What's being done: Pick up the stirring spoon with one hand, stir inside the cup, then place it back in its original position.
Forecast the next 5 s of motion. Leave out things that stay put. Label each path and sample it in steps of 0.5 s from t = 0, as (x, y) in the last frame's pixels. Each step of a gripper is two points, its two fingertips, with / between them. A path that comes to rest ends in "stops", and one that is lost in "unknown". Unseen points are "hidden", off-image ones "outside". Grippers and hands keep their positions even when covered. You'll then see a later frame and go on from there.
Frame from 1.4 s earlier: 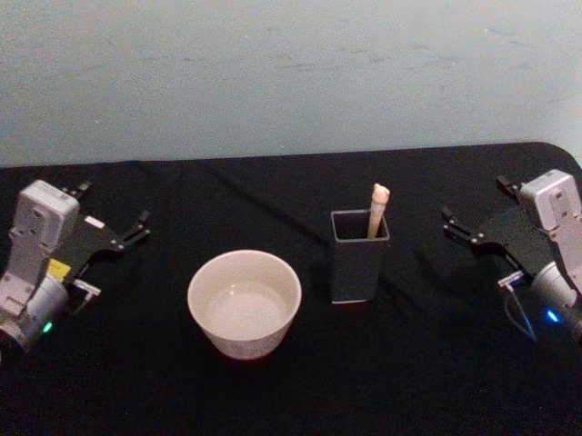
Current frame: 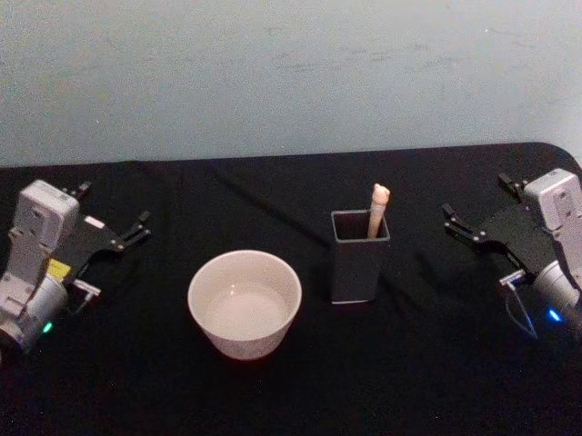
robot's right gripper: (451, 208)/(504, 179) (443, 211)/(496, 180) (401, 230)/(448, 196) (374, 220)/(420, 190) (362, 211)/(408, 184) (357, 204)/(402, 178) (356, 205)/(401, 179) (359, 202)/(396, 181) (371, 196)/(387, 186) (375, 195)/(385, 189) (374, 191)/(384, 185)

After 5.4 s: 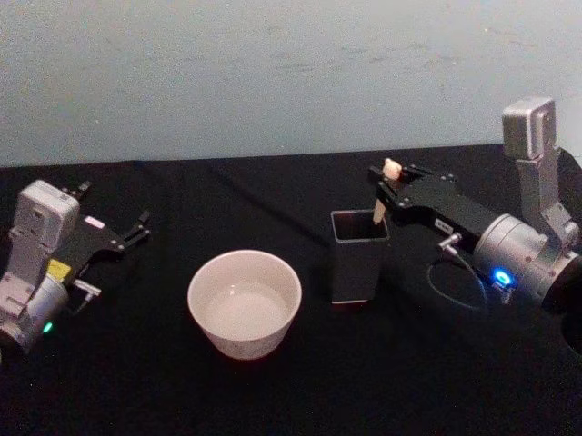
metal spoon with cream bear handle: (377, 218) (381, 194) (376, 164) (342, 170) (308, 200) (284, 229) (270, 256) (252, 279) (231, 289) (232, 264) (260, 258)
robot's right gripper: (377, 172)/(387, 166) (387, 141)/(397, 137) (386, 109)/(396, 104) (352, 108)/(362, 104) (302, 149)/(312, 143) (279, 177)/(288, 170) (260, 213)/(269, 204) (239, 236)/(247, 226) (213, 250)/(221, 240) (210, 224)/(219, 215) (245, 213)/(254, 204)

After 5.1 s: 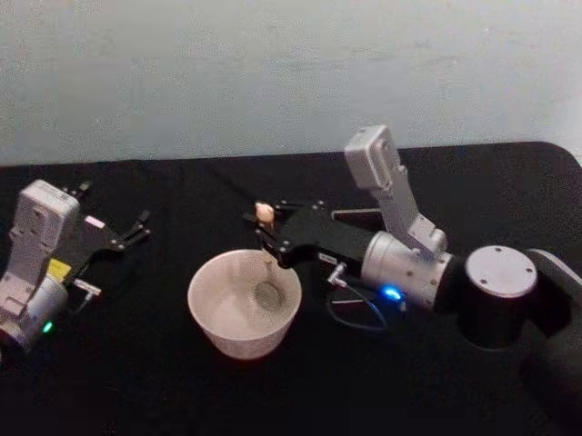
metal spoon with cream bear handle: (266, 258) (266, 287) (247, 276) (244, 266) (266, 257) (266, 274) (242, 279) (243, 257) (260, 259) (264, 279) (240, 280)
robot's right gripper: (252, 218)/(260, 209) (252, 250)/(260, 240) (228, 250)/(236, 240) (224, 214)/(233, 206) (255, 205)/(263, 197) (261, 235)/(268, 225) (222, 246)/(230, 235) (223, 210)/(231, 201) (255, 216)/(263, 207) (251, 244)/(259, 233) (219, 242)/(227, 232)

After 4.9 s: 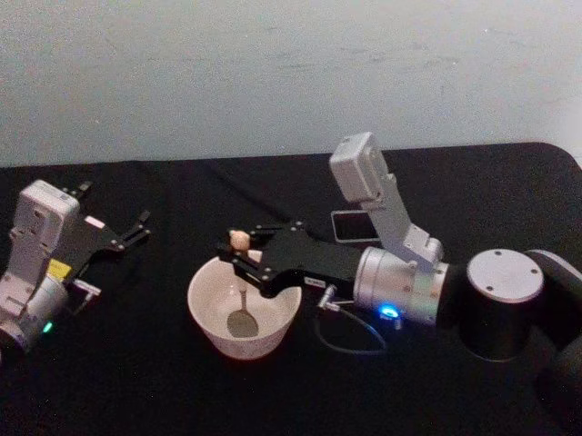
metal spoon with cream bear handle: (242, 285) (234, 260) (261, 252) (264, 252) (262, 254) (264, 245) (288, 194) (326, 171) (359, 163) (362, 187) (365, 210)
robot's right gripper: (224, 246)/(232, 236) (216, 220)/(225, 211) (246, 209)/(255, 200) (253, 238)/(261, 228) (243, 231)/(251, 221) (251, 202)/(260, 193) (281, 146)/(291, 138) (329, 110)/(339, 105) (371, 105)/(381, 99) (378, 127)/(388, 121) (363, 162)/(373, 155)

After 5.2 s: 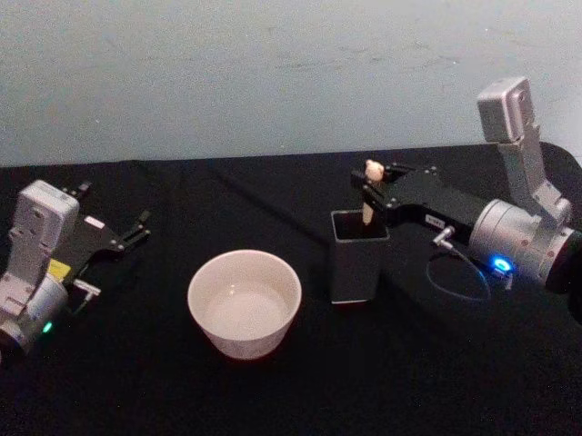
metal spoon with cream bear handle: (366, 220) (364, 233) stops
robot's right gripper: (360, 176)/(369, 169) (356, 194)/(365, 187) (357, 198)/(367, 191) (357, 200)/(366, 193) (357, 199)/(366, 192) (353, 201)/(368, 190) (343, 208)/(377, 183) (344, 201)/(386, 170) (407, 110)/(465, 92) (440, 168)/(497, 153) (435, 208)/(489, 193)

